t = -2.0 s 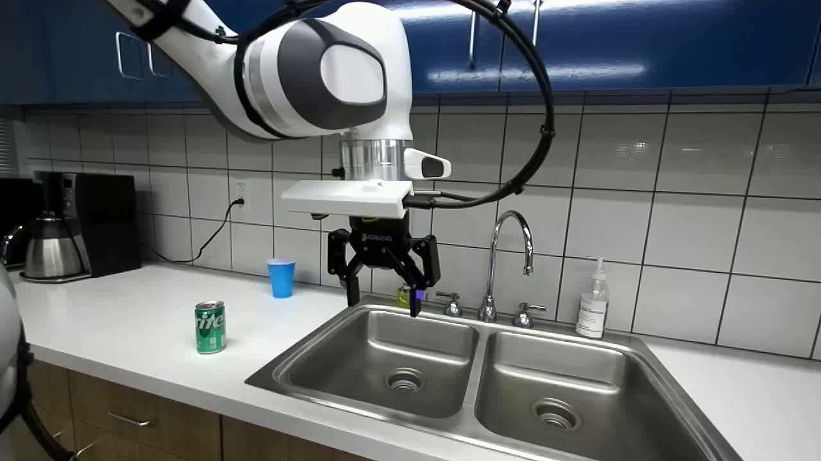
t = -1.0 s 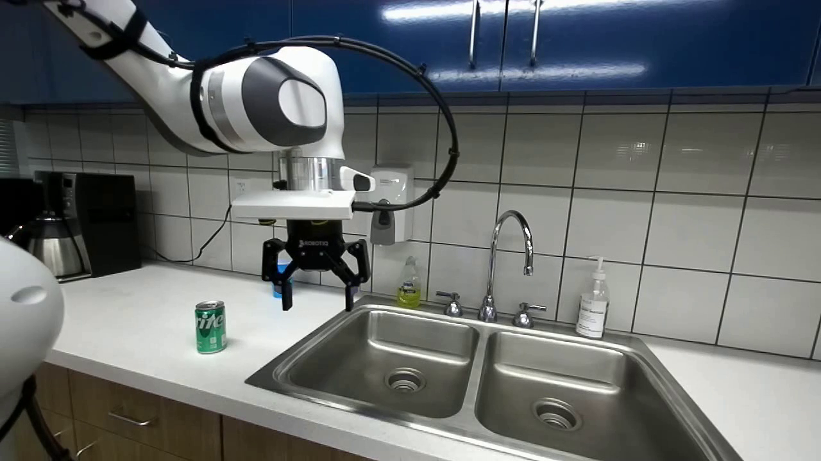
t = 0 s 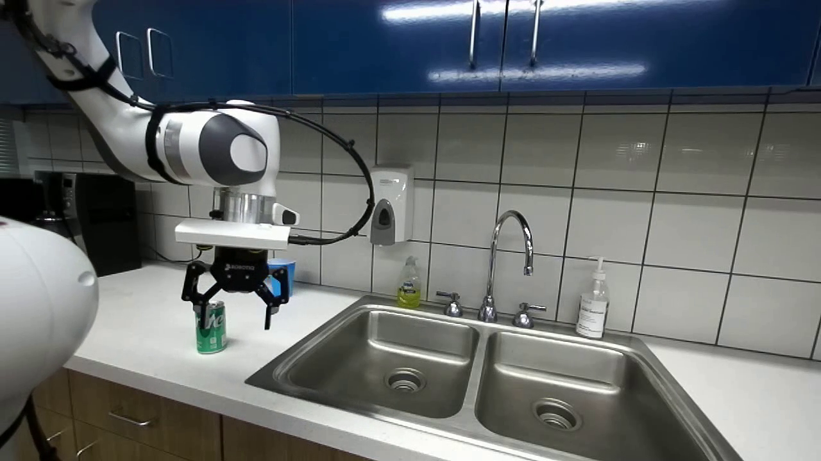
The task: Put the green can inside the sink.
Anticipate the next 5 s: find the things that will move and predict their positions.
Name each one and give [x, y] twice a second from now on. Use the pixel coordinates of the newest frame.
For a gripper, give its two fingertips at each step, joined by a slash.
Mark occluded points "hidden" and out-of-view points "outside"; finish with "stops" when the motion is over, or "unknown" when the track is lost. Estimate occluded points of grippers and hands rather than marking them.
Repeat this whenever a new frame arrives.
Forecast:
gripper: [266, 327]/[208, 328] [243, 339]/[185, 344] [229, 337]/[173, 342] [226, 329]/[174, 334] [215, 325]/[164, 330] [216, 318]/[167, 323] [225, 316]/[178, 320] [230, 316]/[184, 319] [232, 315]/[187, 317] [233, 316]/[190, 319] [228, 320]/[198, 322]

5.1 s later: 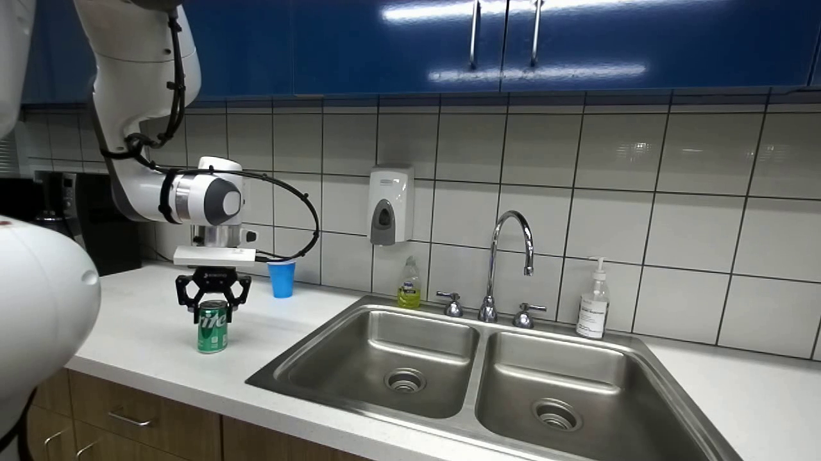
green soda can: [213, 327] [221, 318] [244, 295] [296, 290] [348, 300] [380, 316] [403, 343] [416, 371] [425, 389] stops
gripper: [228, 320]/[198, 322] [236, 312]/[206, 314] [256, 289]/[227, 291] [309, 285]/[282, 285] [365, 294]/[338, 293] [395, 312]/[368, 310] [415, 340]/[389, 337] [431, 371]/[406, 367] [437, 386]/[413, 382] [442, 392]/[417, 388] [445, 391]/[416, 386]

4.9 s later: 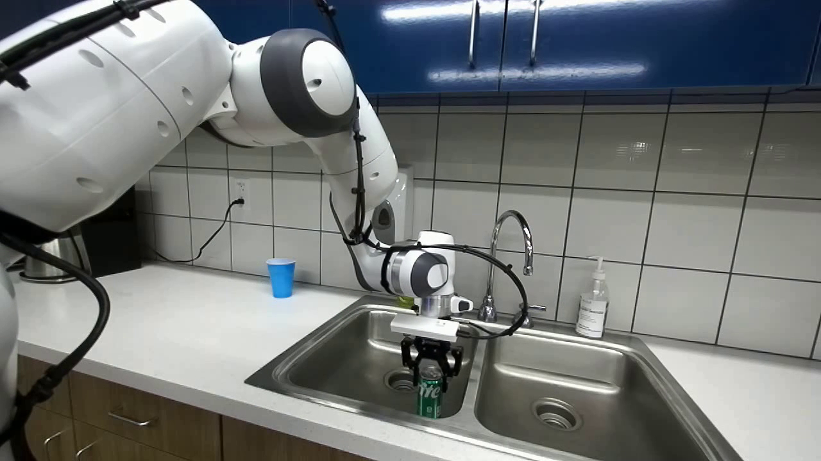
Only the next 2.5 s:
gripper: [444, 391]/[417, 387] [451, 382]/[415, 376] [457, 355]/[421, 350] [445, 344]/[408, 339] [416, 353]/[373, 348] [388, 366]/[338, 360]

